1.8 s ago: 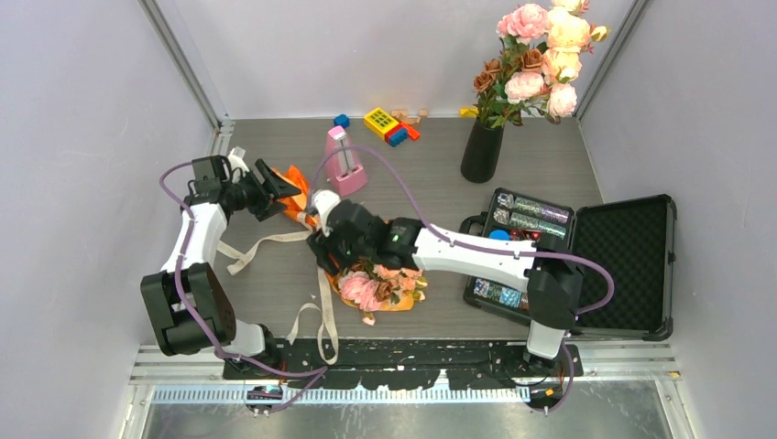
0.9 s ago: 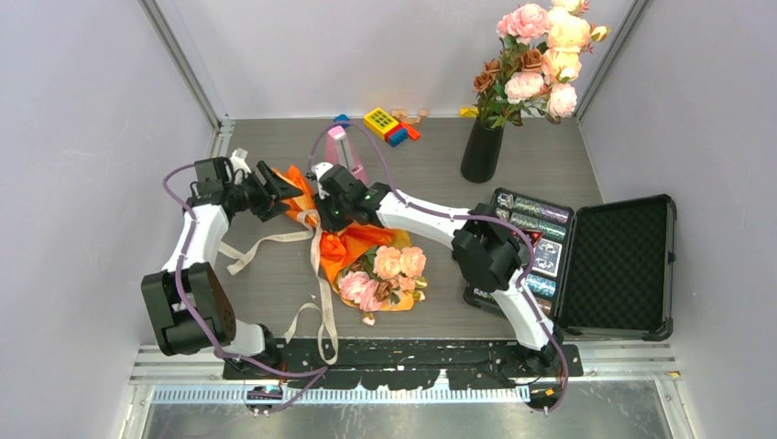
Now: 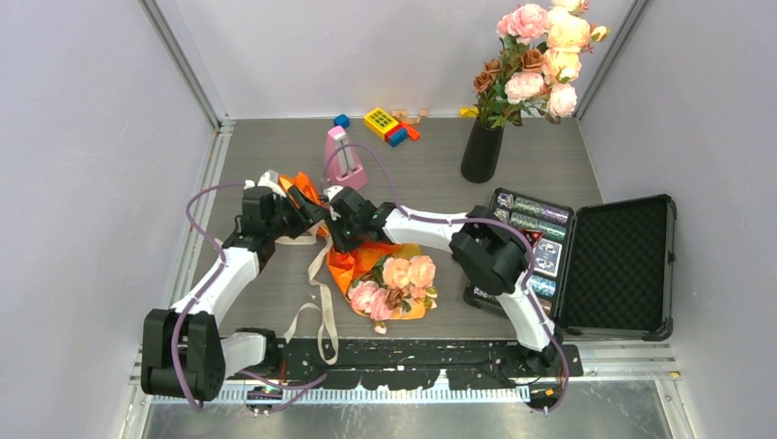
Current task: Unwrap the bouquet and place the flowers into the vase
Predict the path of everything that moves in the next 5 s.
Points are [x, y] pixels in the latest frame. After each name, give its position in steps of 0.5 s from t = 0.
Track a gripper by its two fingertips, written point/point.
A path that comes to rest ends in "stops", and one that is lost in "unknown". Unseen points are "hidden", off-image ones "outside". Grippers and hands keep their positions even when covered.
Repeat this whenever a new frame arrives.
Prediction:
robot's left gripper: [316, 221]/[328, 212] [315, 251]/[326, 242] [320, 258]/[326, 253] [327, 259]/[327, 259] stops
robot's right gripper: [336, 249]/[340, 247] [332, 242]/[337, 239] [331, 237]/[337, 234] [326, 229]/[335, 230] [328, 234]/[334, 236] [330, 234]/[336, 237] [331, 236]/[335, 238] [335, 236]/[335, 236] [344, 234]/[344, 234] [335, 236]/[338, 238] [329, 237]/[334, 240]

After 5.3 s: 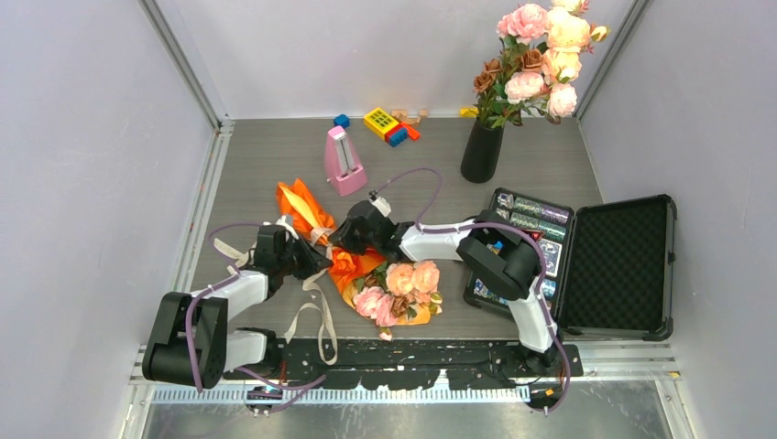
robot's right gripper: [330, 240]/[335, 243] [331, 243]/[336, 246] [330, 240]/[334, 242] [335, 239]/[335, 239] [343, 239]/[343, 239] [348, 234]/[350, 235] [339, 235]/[347, 233] [337, 249]/[342, 244] [337, 247]/[339, 245] [337, 244]/[337, 244] [340, 233]/[340, 233]

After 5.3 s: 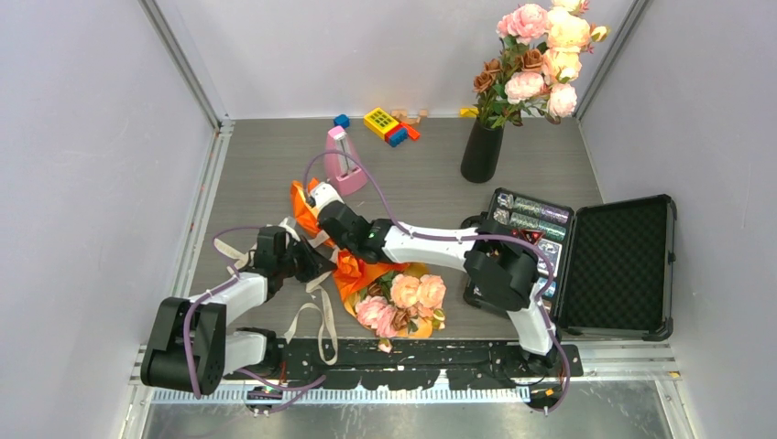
robot's right gripper: [340, 226]/[340, 226] [331, 239]/[337, 233] [331, 248]/[337, 242] [338, 243]/[340, 240] [338, 241]/[338, 241] [331, 241]/[331, 241] [333, 233]/[333, 233] [333, 232]/[333, 232] [331, 231]/[331, 231] [322, 202]/[322, 202] [333, 224]/[341, 218]

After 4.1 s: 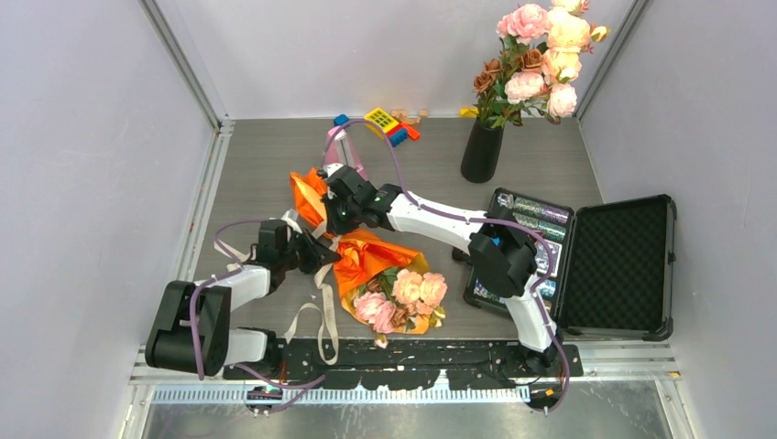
robot's left gripper: [339, 256]/[339, 256] [339, 259]/[339, 258] [339, 260]/[339, 259] [338, 259]/[339, 259] [338, 260]/[339, 259] [338, 260]/[339, 259] [338, 259]/[339, 259] [337, 257]/[338, 257] [335, 253]/[335, 253] [330, 262]/[330, 262] [312, 247]/[329, 239]
robot's right gripper: [330, 229]/[330, 229] [323, 203]/[324, 203] [334, 226]/[342, 220] [338, 240]/[347, 232] [341, 242]/[346, 238] [342, 236]/[342, 236] [342, 229]/[342, 229] [342, 224]/[342, 224] [352, 214]/[352, 214] [356, 195]/[358, 193] [353, 231]/[367, 223]

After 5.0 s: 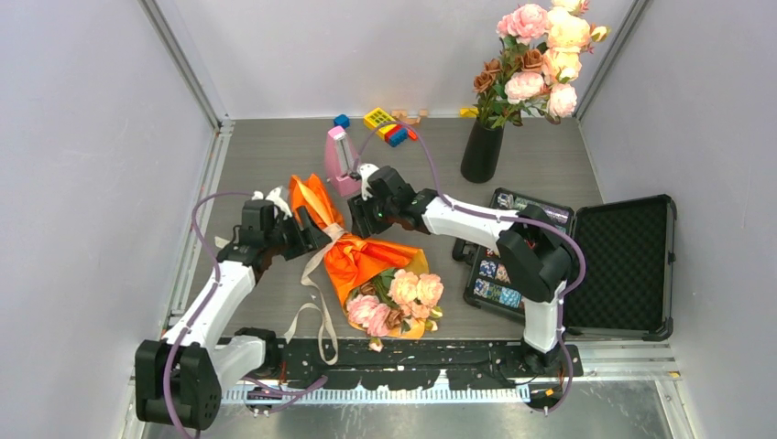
robot's left gripper: [312, 246]/[329, 238] [326, 245]/[339, 241] [327, 241]/[343, 235] [330, 238]/[340, 235] [330, 235]/[336, 233] [327, 230]/[328, 230] [315, 239]/[316, 239] stops
robot's right gripper: [353, 232]/[368, 224] [363, 248]/[372, 244] [364, 253]/[370, 250] [362, 253]/[367, 250] [361, 254]/[366, 252] [366, 254]/[368, 253] [368, 253]/[370, 252] [344, 240]/[356, 232] [335, 247]/[346, 238] [333, 244]/[345, 235] [335, 239]/[339, 236]

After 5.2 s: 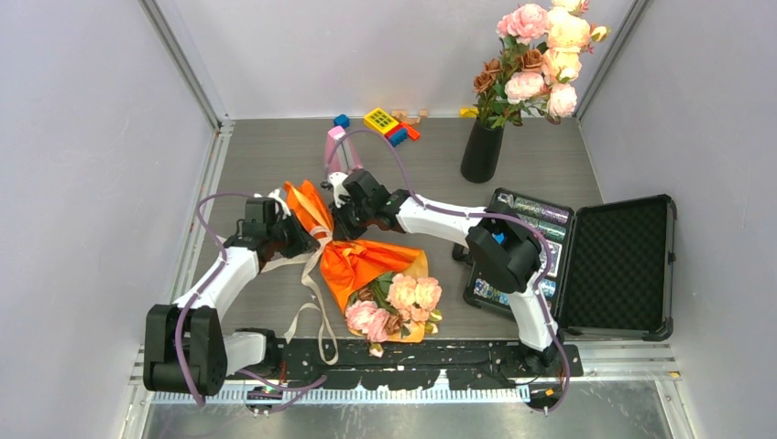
robot's left gripper: [317, 244]/[317, 243] [314, 244]/[315, 244] [306, 249]/[307, 249] [308, 251]/[309, 250] [310, 251]/[310, 250] [310, 251]/[310, 250] [309, 250]/[310, 249] [308, 251]/[308, 251] stops
robot's right gripper: [337, 236]/[337, 236] [341, 236]/[341, 236] [355, 228]/[356, 228] [357, 220]/[369, 215] [332, 235]/[345, 235] [328, 242]/[337, 245] [328, 235]/[336, 238] [332, 215]/[332, 215] [375, 210]/[375, 210] [406, 203]/[410, 206] [380, 205]/[390, 211]

